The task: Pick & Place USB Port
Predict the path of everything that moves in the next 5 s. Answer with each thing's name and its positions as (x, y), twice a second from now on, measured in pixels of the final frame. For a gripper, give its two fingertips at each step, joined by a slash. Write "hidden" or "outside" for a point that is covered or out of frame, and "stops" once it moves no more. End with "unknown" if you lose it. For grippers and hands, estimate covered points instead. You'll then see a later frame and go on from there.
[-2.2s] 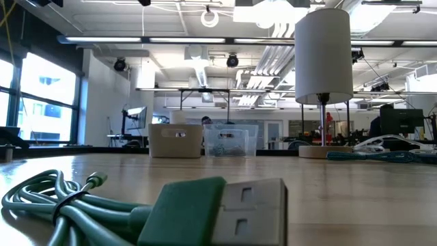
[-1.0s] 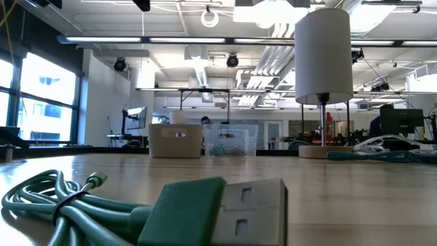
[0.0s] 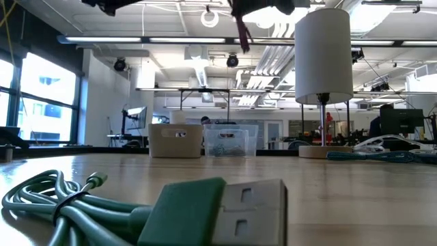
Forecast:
red bundled USB cable: (242, 29) (237, 65) (231, 101) (226, 137) stops
robot's left gripper: outside (141, 12)/(136, 9) (137, 16)/(131, 14) (135, 22)/(128, 19) (134, 23)/(127, 21) (126, 35)/(116, 33) (126, 35)/(116, 32) (122, 32)/(111, 28) stops
robot's right gripper: (233, 14)/(234, 15) (226, 64)/(227, 65) (227, 96)/(228, 97) (225, 98)/(232, 101) (189, 63)/(198, 75) (254, 3)/(251, 24) (326, 58)/(327, 57) (384, 109)/(384, 102) (376, 131)/(377, 124) (363, 135)/(364, 129) (357, 137)/(359, 131)

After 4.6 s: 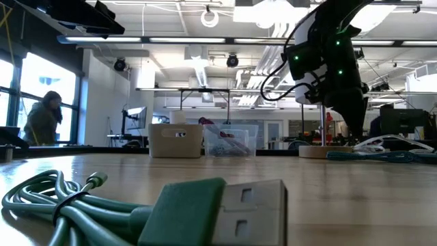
teal bundled USB cable: (373, 156) (373, 156) (373, 156) (373, 156) (373, 156) (373, 156) (374, 156) (381, 156) (353, 119) (244, 49) (229, 80)
robot's left gripper: (122, 32)/(111, 27) (122, 32)/(111, 27) (123, 33)/(113, 29) (123, 34)/(113, 28) (124, 35)/(115, 30) (125, 35)/(115, 30) (124, 35)/(115, 30) (124, 35)/(115, 30) (125, 34)/(116, 29) (125, 34)/(116, 30) (116, 46)/(104, 42)
robot's right gripper: (360, 136)/(362, 130) (357, 137)/(358, 132) (360, 142)/(361, 137) (354, 151)/(355, 145) (355, 150)/(356, 146) (356, 155)/(357, 151) (357, 164)/(358, 162) (361, 162)/(361, 162) (343, 126)/(343, 126) (242, 35)/(243, 36) (232, 63)/(232, 64)

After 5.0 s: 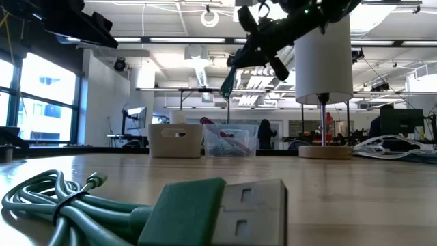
teal bundled USB cable: (229, 80) (227, 100) (234, 112) (238, 124) (233, 134) (229, 144) stops
robot's left gripper: (116, 46)/(104, 42) (115, 48)/(103, 44) (107, 54)/(94, 51) (107, 55)/(94, 52) (107, 55)/(93, 52) (98, 58)/(82, 54) (89, 59)/(72, 53) (77, 64)/(57, 56) (67, 64)/(45, 56) (63, 69)/(41, 61) (64, 70)/(41, 62)
robot's right gripper: (232, 63)/(232, 64) (223, 86)/(224, 86) (231, 97)/(232, 97) (234, 109)/(235, 110) (223, 109)/(233, 113) (184, 33)/(188, 53) outside/(243, 13) outside outside/(182, 41) outside/(168, 79) (143, 112)/(191, 185)

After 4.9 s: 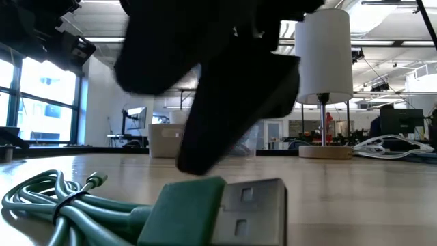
green bundled USB cable: (143, 212) (136, 217) (123, 223) (117, 210) (201, 128) hidden hidden hidden hidden hidden hidden
robot's left gripper: (64, 70)/(41, 62) (62, 71)/(40, 64) (61, 72)/(39, 65) (61, 72)/(38, 64) (81, 1)/outside outside outside outside outside outside outside
robot's right gripper: (139, 85)/(188, 167) (113, 120)/(180, 201) outside outside (225, 82)/(227, 84) outside outside outside outside outside outside

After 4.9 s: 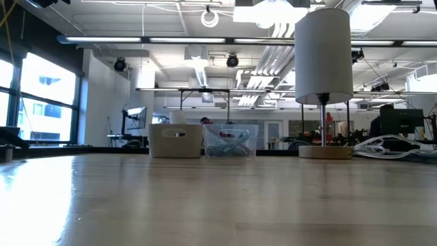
green bundled USB cable: hidden hidden hidden hidden hidden (147, 39) (159, 70) (170, 102) (175, 125) (175, 139) (175, 139)
robot's left gripper: outside outside outside outside outside (151, 49)/(151, 49) (169, 90)/(170, 89) (175, 106)/(177, 105) (169, 115)/(174, 112) (198, 67)/(199, 57) outside
robot's right gripper: outside outside outside outside outside outside outside outside outside (233, 23)/(237, 30) outside/(245, 2)

